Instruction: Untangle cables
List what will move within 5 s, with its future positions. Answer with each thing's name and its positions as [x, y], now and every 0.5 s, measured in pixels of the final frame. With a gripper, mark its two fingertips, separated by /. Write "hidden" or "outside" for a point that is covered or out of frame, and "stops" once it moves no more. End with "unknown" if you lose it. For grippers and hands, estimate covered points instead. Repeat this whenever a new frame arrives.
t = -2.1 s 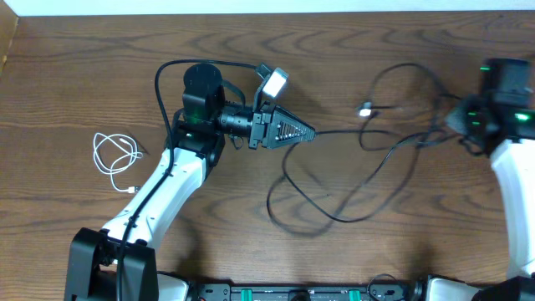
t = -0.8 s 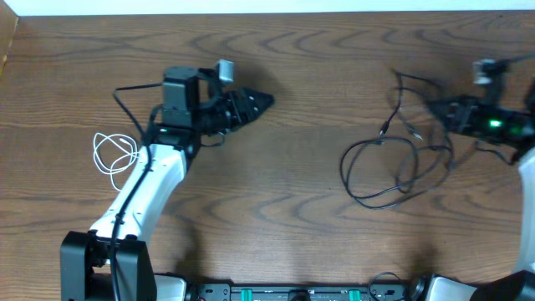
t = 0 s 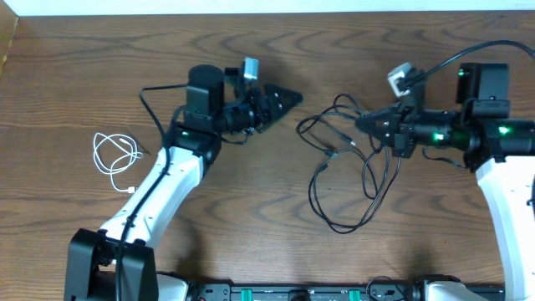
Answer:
long black cable: [351, 165] [348, 171] [349, 171] [349, 171] [349, 171] [349, 173] [349, 174] [347, 183] [345, 191] [346, 191] [354, 186]
short black cable: [348, 171] [345, 176] [347, 176] [347, 176] [347, 177] [347, 177] [346, 177] [339, 182] [333, 186] [331, 185] [337, 181]
robot's left gripper: [292, 107]/[302, 99] [293, 132]/[307, 119] [294, 140]/[312, 142] [302, 132]/[316, 137] [295, 127]/[310, 133] [309, 134]/[310, 134] [326, 130]/[327, 131] [329, 131]/[330, 132] [332, 126]/[333, 126] [331, 132]/[333, 132] [327, 137]/[328, 137]
robot's right gripper: [356, 123]/[356, 123] [356, 125]/[356, 125] [360, 123]/[360, 123] [360, 124]/[360, 124] [360, 126]/[360, 126] [360, 127]/[360, 127] [352, 132]/[352, 132] [336, 141]/[337, 140] [325, 144]/[329, 137] [338, 128]/[370, 133] [388, 147]/[424, 175]

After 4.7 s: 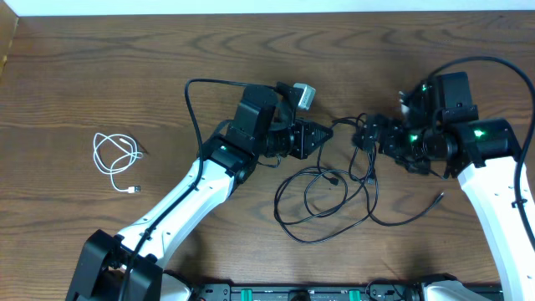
long black cable: [348, 189] [358, 184] [353, 184] [353, 184] [352, 185] [352, 185] [351, 186] [353, 187] [354, 189] [356, 190] [358, 192]
short black cable: [332, 182] [341, 181] [336, 184] [336, 184] [335, 186] [334, 187] [333, 189] [335, 191] [338, 194] [340, 195] [341, 197]
robot's left gripper: [331, 132]/[332, 133] [326, 137]/[327, 137] [318, 139]/[319, 140] [320, 140]/[321, 140] [325, 144]/[326, 144] [333, 151]/[334, 151] [337, 155]/[338, 155] [340, 160]/[343, 162] [318, 137]/[341, 138] [321, 144]/[342, 142] [323, 149]/[343, 147]
robot's right gripper: [355, 138]/[391, 155] [408, 140]/[443, 172] [424, 138]/[440, 154] [398, 165]/[403, 171] [358, 148]/[362, 153] [341, 138]/[346, 146] [340, 133]/[344, 145] [334, 145]/[334, 145] [341, 158]/[341, 158] [345, 163]/[345, 163] [353, 165]/[353, 165]

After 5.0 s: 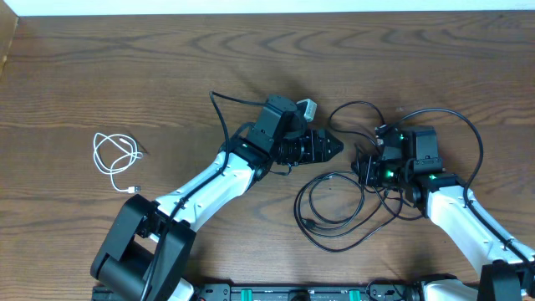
long black cable: [358, 192] [347, 192] [347, 192] [347, 192] [347, 192] [347, 192] [347, 192] [347, 192] [343, 189] [334, 180] [333, 180]
short black cable: [341, 197] [333, 194] [333, 194] [333, 194] [333, 194] [333, 194] [333, 194] [333, 194] [329, 190] [317, 176] [316, 177]
robot's left gripper: [323, 149]/[343, 147] [306, 139]/[323, 134] [324, 154]/[336, 149] [326, 155]/[339, 149] [330, 155]/[340, 149] [334, 152]/[340, 147] [334, 152]/[340, 147] [343, 155]/[345, 153] [313, 153]/[314, 153] [294, 164]/[296, 163] [301, 169]/[302, 169]
robot's right gripper: [353, 165]/[353, 165] [333, 166]/[333, 166] [335, 164]/[335, 164] [335, 164]/[335, 164] [335, 164]/[335, 164] [335, 164]/[335, 164] [335, 164]/[335, 164] [335, 164]/[335, 164] [333, 167]/[333, 167] [352, 123]/[352, 123] [343, 158]/[348, 155]

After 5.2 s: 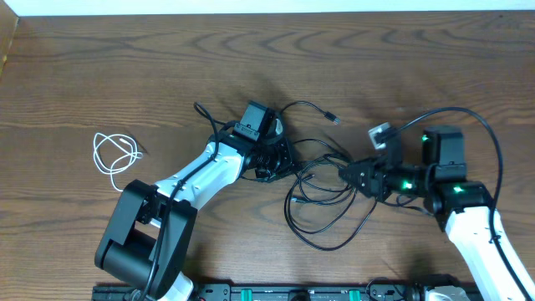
long black cable: [333, 181] [333, 180] [333, 180] [339, 177] [346, 173] [340, 165] [285, 134] [267, 117] [308, 115] [355, 122] [344, 131]
short black cable: [316, 177] [316, 177] [316, 176] [321, 175] [329, 175] [327, 174] [266, 145] [249, 128] [290, 125] [334, 137] [322, 150]
robot's left gripper: [301, 169]/[302, 168] [301, 169]/[302, 168] [301, 169]/[302, 168] [301, 169]/[302, 168] [301, 173]/[302, 173] [309, 181]/[310, 182] [269, 95]/[270, 96] [227, 67]/[228, 67] [344, 50]/[344, 51] [351, 48]/[352, 49] [362, 64]/[363, 65]
robot's right gripper: [340, 173]/[347, 168] [336, 175]/[346, 169] [339, 171]/[350, 164] [316, 179]/[316, 179] [376, 122]/[376, 122] [428, 110]/[428, 110] [447, 124]/[447, 124] [453, 122]/[458, 126] [431, 113]/[438, 116] [392, 122]/[400, 122] [358, 113]/[367, 116]

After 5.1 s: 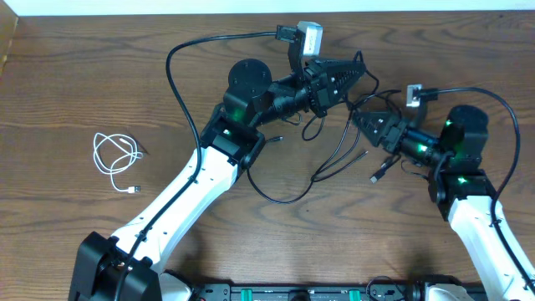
long black cable: [344, 132] [341, 134] [355, 121] [369, 125] [382, 128] [390, 135] [371, 154] [347, 153] [334, 155] [326, 152] [326, 152]
short black cable: [322, 150] [319, 150] [318, 156] [312, 158] [306, 161] [300, 165] [292, 175] [283, 177] [276, 176] [274, 179] [275, 181]
robot's left gripper: [362, 65]/[363, 66] [363, 66]/[364, 66] [325, 74]/[326, 75] [292, 72]/[293, 72] [257, 65]/[258, 65] [214, 62]/[216, 61] [265, 85]/[266, 85] [274, 67]/[276, 67] [270, 62]/[271, 61] [276, 66]/[278, 65] [282, 65]/[283, 64]
robot's right gripper: [354, 116]/[364, 121] [341, 130]/[341, 130] [402, 110]/[402, 110] [482, 121]/[482, 121] [506, 145]/[506, 145] [520, 166]/[520, 166] [470, 145]/[492, 164] [392, 153]/[416, 152] [322, 170]/[336, 157] [276, 163]/[286, 151] [264, 162]/[272, 150]

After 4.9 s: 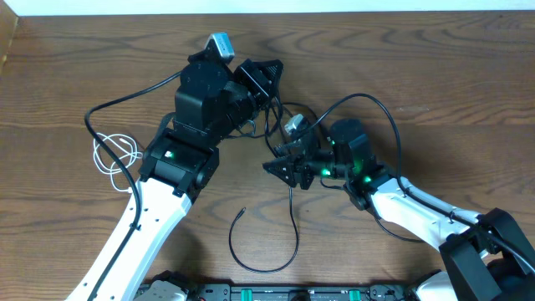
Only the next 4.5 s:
long black cable: [326, 152] [326, 152] [319, 127] [301, 122] [292, 122] [304, 129] [315, 135] [318, 138] [331, 145] [343, 153]
short black cable: [275, 181] [276, 182] [323, 170] [404, 176] [446, 165] [470, 140] [497, 103] [513, 74] [496, 112] [478, 149]
robot's left gripper: [280, 64]/[281, 63] [284, 67]/[285, 66] [223, 43]/[224, 42] [182, 44]/[182, 43] [186, 57]/[187, 56] [233, 83]/[234, 83] [252, 98]/[253, 98] [241, 109]/[242, 109] [265, 132]/[268, 131] [273, 141]/[308, 139]
robot's right gripper: [265, 165]/[273, 153] [267, 152]/[267, 152] [339, 141]/[339, 141] [475, 159]/[475, 159] [503, 179]/[503, 179] [513, 107]/[513, 107] outside outside [530, 106]/[530, 106] [520, 143]/[533, 153]

